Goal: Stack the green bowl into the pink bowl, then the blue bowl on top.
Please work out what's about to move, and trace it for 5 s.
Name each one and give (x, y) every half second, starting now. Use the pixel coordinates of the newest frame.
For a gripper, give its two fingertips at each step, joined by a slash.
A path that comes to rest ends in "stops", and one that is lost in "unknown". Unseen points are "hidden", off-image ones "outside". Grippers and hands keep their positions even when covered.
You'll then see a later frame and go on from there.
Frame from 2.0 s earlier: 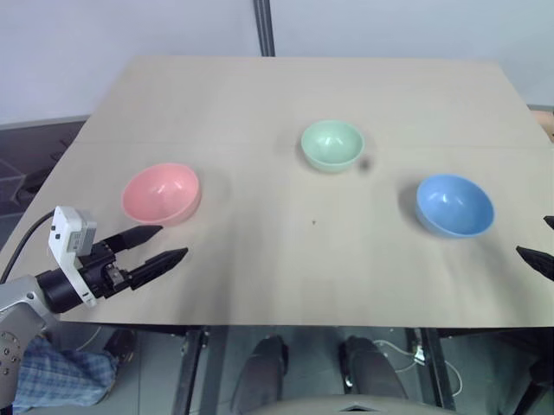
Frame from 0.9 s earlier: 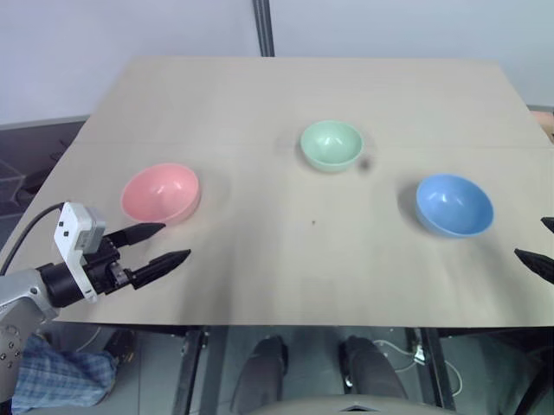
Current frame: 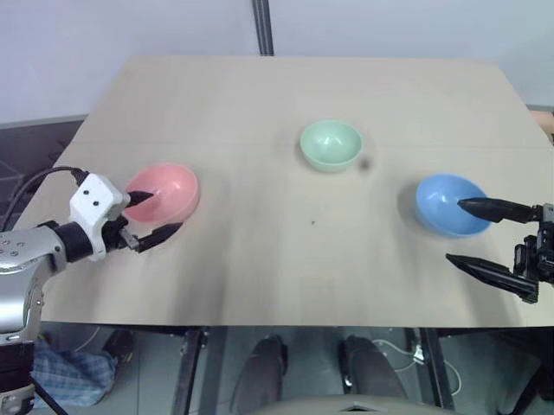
pink bowl: (161, 195) (158, 191) (182, 189) (261, 202) (292, 219) (295, 219) (293, 218) (291, 218) (289, 218) (285, 218) (282, 218)
green bowl: (332, 146) (332, 146) (332, 146) (332, 146) (332, 146) (332, 146) (330, 146) (326, 145) (323, 144) (301, 141) (276, 141)
blue bowl: (454, 206) (454, 206) (454, 206) (454, 206) (454, 206) (454, 206) (453, 205) (450, 203) (447, 201) (442, 199) (439, 198)
left gripper: (154, 195)/(183, 223) (165, 202)/(183, 217) (194, 209)/(202, 218) (258, 225)/(259, 237) (290, 232)/(278, 253) (283, 195)/(274, 224) (223, 152)/(230, 178) (191, 153)/(201, 176) (158, 153)/(172, 173) (161, 156)/(175, 176) (167, 160)/(180, 180)
right gripper: (457, 202)/(446, 254) (458, 205)/(445, 256) (459, 206)/(445, 256) (462, 203)/(446, 252) (461, 200)/(444, 248) (457, 200)/(440, 248) (425, 188)/(410, 230) (372, 171)/(363, 203) (319, 154)/(315, 176) (301, 163)/(299, 176) (279, 169)/(274, 185)

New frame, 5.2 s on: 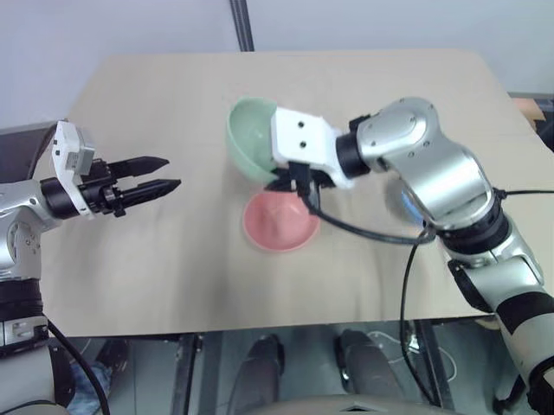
green bowl: (267, 141) (277, 191) (286, 213) (286, 213) (286, 213) (287, 212) (287, 212) (285, 212) (273, 211) (275, 211) (279, 213)
blue bowl: (437, 198) (441, 198) (442, 198) (442, 198) (442, 198) (440, 196) (378, 157) (319, 168) (326, 180) (341, 184) (348, 186)
left gripper: (170, 162)/(182, 182) (177, 161)/(187, 181) (182, 162)/(190, 183) (190, 175)/(194, 197) (198, 192)/(198, 216) (201, 202)/(199, 227) (202, 201)/(199, 227) (218, 182)/(216, 207) (219, 176)/(218, 199) (218, 177)/(217, 201) (217, 180)/(216, 203)
right gripper: (271, 171)/(264, 188) (284, 179)/(280, 203) (340, 165)/(332, 191) (380, 189)/(372, 212) (413, 207)/(403, 228) (412, 212)/(408, 223) (362, 185)/(358, 195) (311, 180)/(309, 202) (305, 170)/(304, 210) (329, 173)/(325, 213) (347, 195)/(342, 220)

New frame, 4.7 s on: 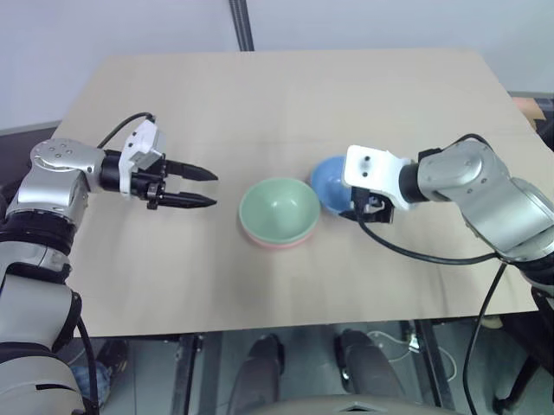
green bowl: (280, 212) (279, 214) (279, 214) (279, 214) (279, 214) (279, 214) (282, 211) (268, 213) (278, 212) (284, 212) (284, 212)
blue bowl: (345, 185) (350, 186) (345, 141) (305, 125) (292, 164) (292, 176) (288, 187) (262, 207) (276, 209) (281, 207) (281, 207)
left gripper: (218, 179)/(217, 202) (216, 181)/(216, 204) (219, 182)/(218, 205) (221, 182)/(220, 205) (218, 172)/(218, 195) (201, 165)/(202, 188) (172, 174)/(174, 198) (163, 170)/(164, 195) (165, 151)/(167, 177) (170, 157)/(172, 181) (176, 174)/(178, 198)
right gripper: (344, 179)/(338, 214) (350, 206)/(345, 223) (335, 166)/(329, 177) (297, 144)/(282, 156) (287, 180)/(274, 195) (288, 192)/(275, 207) (284, 203)/(273, 218) (278, 208)/(271, 228) (296, 198)/(289, 219) (354, 178)/(346, 195) (451, 188)/(439, 201)

